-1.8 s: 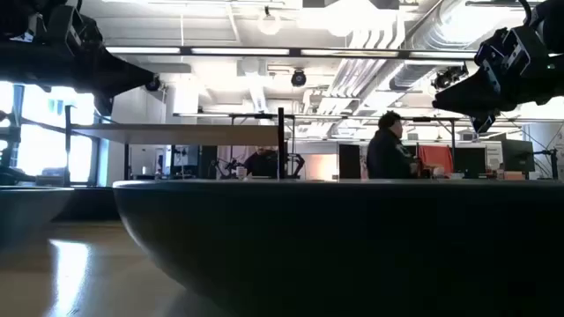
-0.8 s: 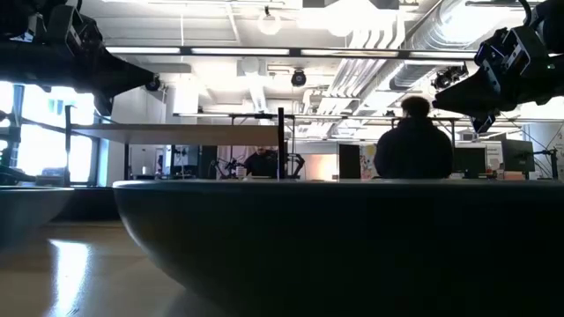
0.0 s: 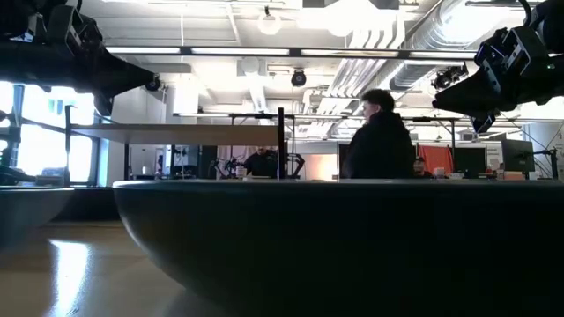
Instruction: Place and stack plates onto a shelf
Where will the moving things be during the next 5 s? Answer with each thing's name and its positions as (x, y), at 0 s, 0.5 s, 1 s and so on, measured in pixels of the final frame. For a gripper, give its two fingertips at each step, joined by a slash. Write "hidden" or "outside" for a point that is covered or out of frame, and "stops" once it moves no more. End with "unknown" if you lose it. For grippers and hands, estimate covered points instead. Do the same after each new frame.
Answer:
robot's left gripper: (154, 78)/(154, 78) (154, 78)/(154, 78) (154, 78)/(154, 77) (155, 75)/(155, 75) (152, 35)/(152, 35) (141, 12)/(141, 12) outside outside (168, 6)/(168, 5) (169, 7)/(169, 7) (169, 12)/(169, 11)
robot's right gripper: (435, 98)/(433, 103) (435, 98)/(433, 103) (435, 99)/(433, 103) (435, 98)/(433, 103) (434, 97)/(433, 102) (435, 28)/(434, 34) outside/(413, 4) (362, 16)/(364, 19) (344, 103)/(345, 104) (337, 136)/(338, 136) (335, 137)/(336, 137)

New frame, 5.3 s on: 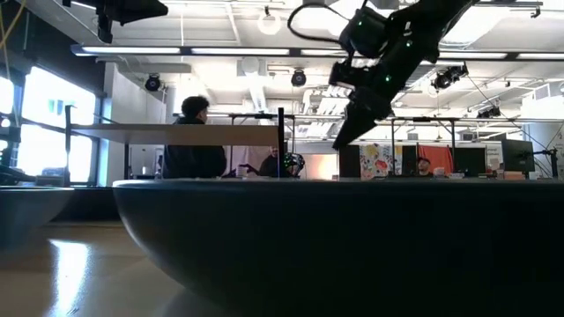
purple plate: hidden hidden hidden hidden hidden (350, 175) (358, 155) (358, 126) (333, 64) (304, 32) (261, 44)
robot's left gripper: (169, 12)/(169, 12) (169, 15)/(169, 15) (169, 15)/(169, 15) (169, 16)/(169, 16) (169, 16)/(169, 16) (170, 19)/(170, 18) (170, 25)/(171, 21) outside outside outside (171, 11)/(174, 7)
robot's right gripper: (334, 150)/(334, 150) (338, 181)/(337, 180) (345, 203)/(344, 200) (346, 207)/(346, 206) (345, 193)/(345, 193) (341, 161)/(341, 161) (349, 144)/(349, 144) (346, 114)/(346, 114) (325, 50)/(325, 50) (293, 1)/(293, 1) (255, 38)/(255, 38)

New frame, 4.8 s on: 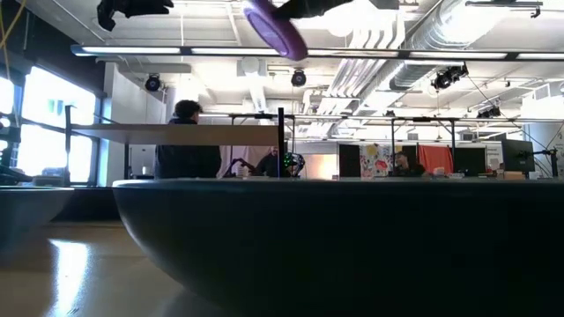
purple plate: (275, 27) (240, 70) (234, 75) (241, 83) (243, 86) (248, 90) (249, 92) (251, 93) (251, 92) (249, 87) (245, 92)
robot's left gripper: (170, 11)/(174, 7) (171, 14)/(175, 10) (171, 18)/(174, 14) (176, 60)/(180, 56) (191, 67)/(195, 63) (195, 83)/(199, 79) (197, 84)/(201, 81) (207, 90)/(211, 86) (209, 95)/(213, 91) stops
robot's right gripper: (271, 17)/(271, 17) (243, 61)/(243, 61) (242, 65)/(242, 65) (247, 78)/(247, 78) (252, 85)/(252, 85) (254, 87)/(254, 87) (261, 95)/(261, 95) (261, 94)/(261, 94) (258, 90)/(258, 90) (256, 87)/(256, 87) (255, 85)/(254, 83)

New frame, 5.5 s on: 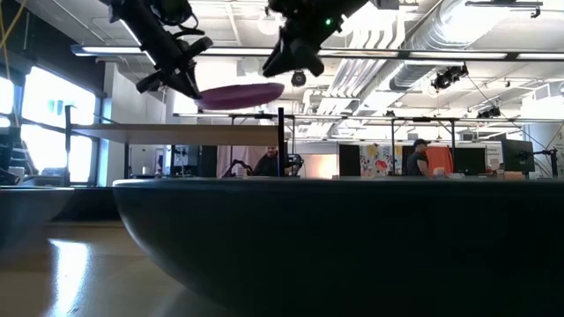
purple plate: (240, 96) (228, 103) (231, 117) stops
robot's left gripper: (199, 101)/(199, 101) (189, 107)/(189, 107) (193, 121)/(194, 120) (194, 122)/(195, 121) (195, 121)/(196, 120) (197, 119)/(198, 119) (195, 124)/(197, 123) (194, 128)/(202, 123) (192, 101)/(199, 95) (196, 44)/(200, 33) (185, 23)/(186, 8)
robot's right gripper: (264, 73)/(264, 68) (280, 47)/(281, 44) (280, 49)/(281, 46) (280, 49)/(281, 46) (280, 49)/(281, 47) (281, 51)/(282, 49) (281, 52)/(283, 50) (282, 53)/(283, 51) (279, 54)/(280, 54) (302, 64)/(304, 70) (335, 51)/(337, 61)

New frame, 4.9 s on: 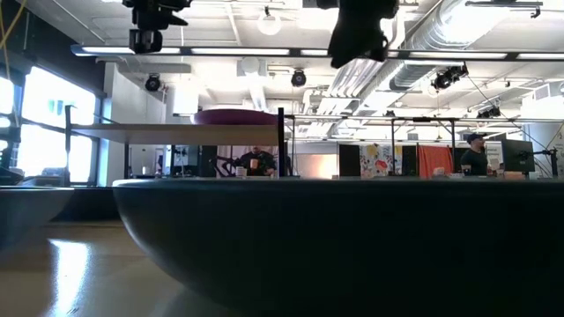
dark green plate: (370, 247) (370, 247) (370, 247) (370, 247) (370, 247) (370, 247) (370, 247) (374, 244) (373, 232) (355, 184) (278, 106)
robot's left gripper: (186, 25)/(188, 11) (153, 23)/(153, 7) (113, 15)/outside (123, 31)/(120, 14) (128, 36)/(125, 21) (132, 42)/(130, 28) stops
robot's right gripper: (331, 56)/(333, 65) (361, 63)/(363, 76) (360, 84)/(362, 95) (376, 143)/(376, 149) (385, 167)/(384, 170) (387, 167)/(386, 170) (386, 187)/(383, 189) (391, 211)/(388, 211) (395, 206)/(394, 206) (350, 127)/(350, 127) (302, 86)/(302, 86)

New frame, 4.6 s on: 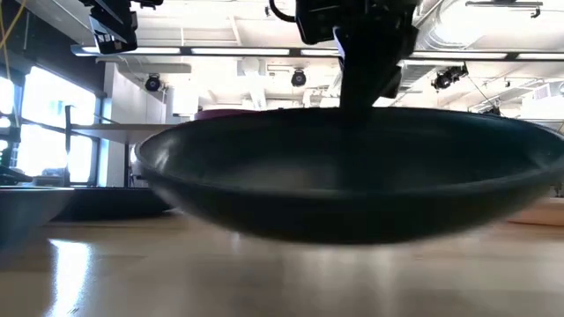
dark green plate: (351, 174) (260, 89) (251, 49) (250, 58) (249, 67) (248, 92) (240, 102) (236, 109) stops
robot's left gripper: (132, 42)/(130, 28) (137, 47)/(136, 34) (142, 55)/(146, 44) (146, 62)/(153, 53) (153, 71)/(160, 64) stops
robot's right gripper: (342, 121)/(342, 121) (292, 75)/(292, 75) (281, 45)/(281, 45) (283, 52)/(283, 52) (279, 71)/(279, 71) (282, 91)/(282, 91) (275, 100)/(275, 100) (273, 107)/(273, 107) (272, 106)/(274, 107) (270, 105)/(274, 108) (278, 89)/(282, 92)

